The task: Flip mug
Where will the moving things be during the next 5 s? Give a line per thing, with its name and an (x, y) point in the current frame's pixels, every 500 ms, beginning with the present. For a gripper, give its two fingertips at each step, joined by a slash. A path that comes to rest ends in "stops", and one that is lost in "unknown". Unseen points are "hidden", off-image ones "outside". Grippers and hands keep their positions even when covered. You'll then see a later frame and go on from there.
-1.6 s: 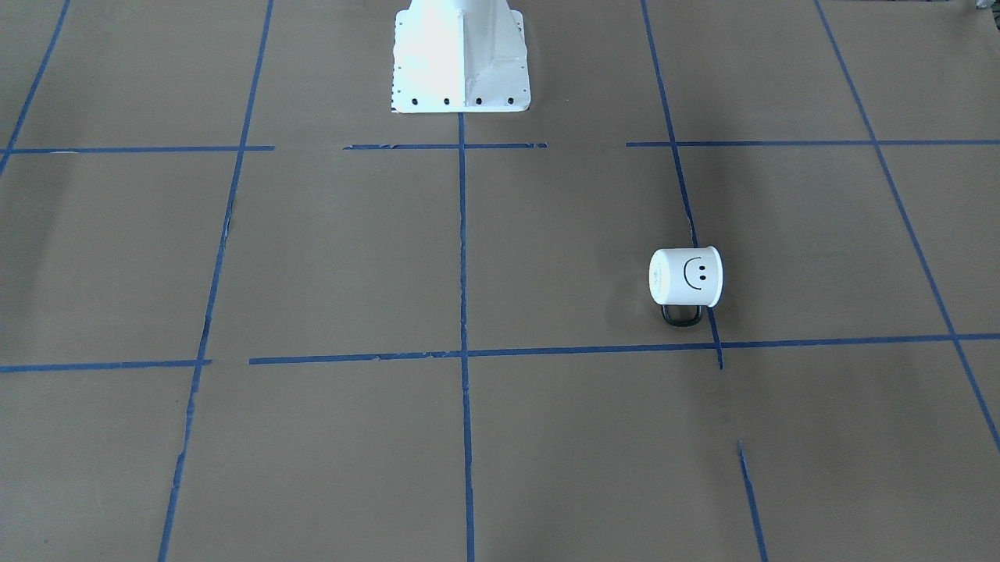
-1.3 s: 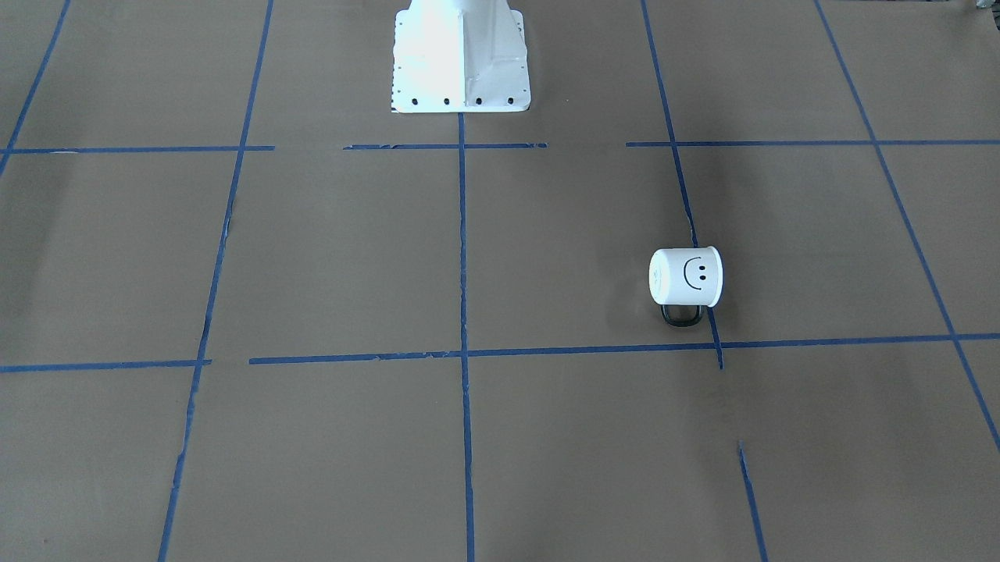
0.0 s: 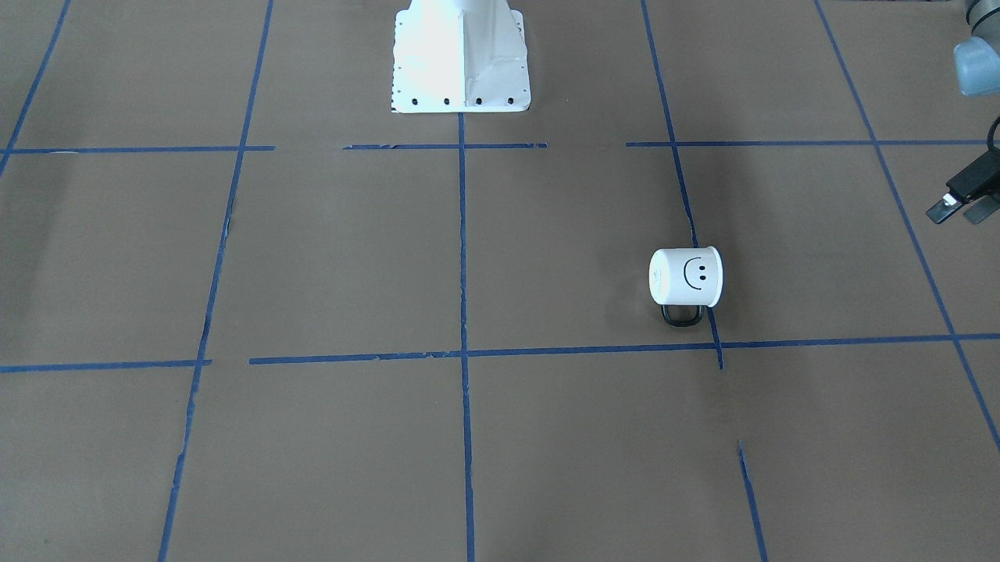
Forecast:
robot's left gripper: (967, 221)/(932, 220) (875, 243)/(854, 243) (815, 264)/(800, 256) (787, 277)/(773, 261) (783, 280)/(771, 258) (752, 271)/(746, 250) (723, 271)/(720, 255) (727, 270)/(725, 253) (714, 272)/(711, 257) (697, 278)/(693, 266) (686, 277)/(685, 274)

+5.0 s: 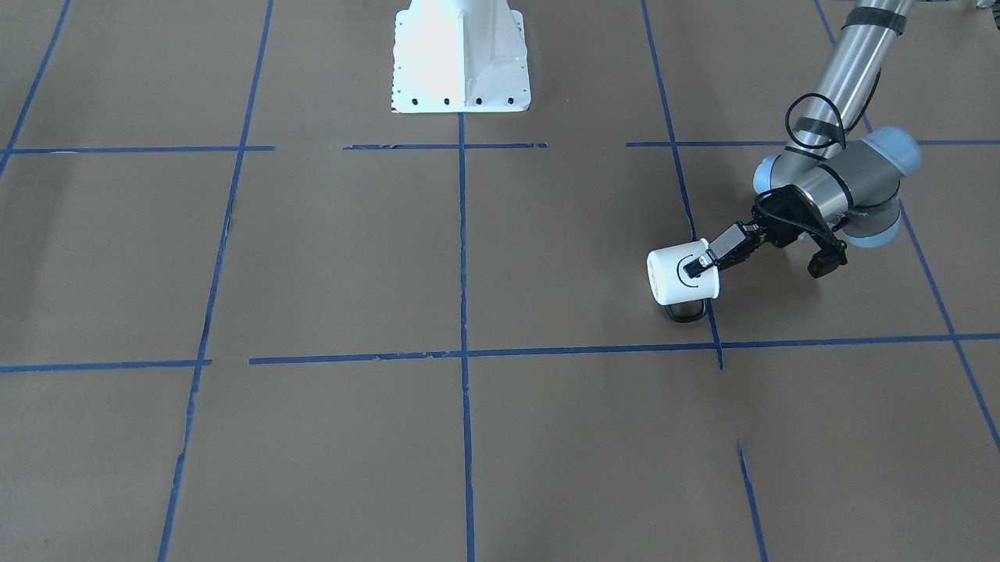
white smiley mug: (683, 275) (676, 265) (636, 271) (582, 277) (534, 278) (485, 279) (474, 275) (471, 270) (468, 269) stops
robot's left gripper: (685, 277)/(684, 274) (680, 264)/(680, 263) (642, 268)/(641, 267) (547, 300)/(545, 301) (475, 293)/(471, 294) (451, 287)/(448, 289) (453, 283)/(449, 285) (450, 282)/(446, 283) (445, 284)/(441, 285) (446, 282)/(435, 285) (463, 263)/(408, 279)

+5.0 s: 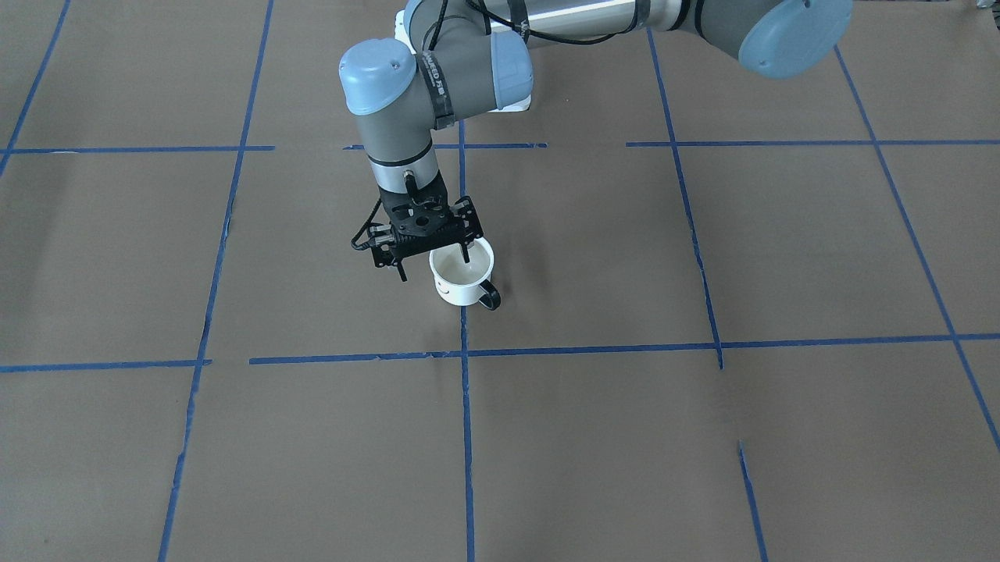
robot's left gripper: (464, 261)/(408, 277) (492, 249)/(427, 263) (650, 249)/(578, 256) (825, 233)/(751, 232) (979, 209)/(905, 202) outside outside outside stops

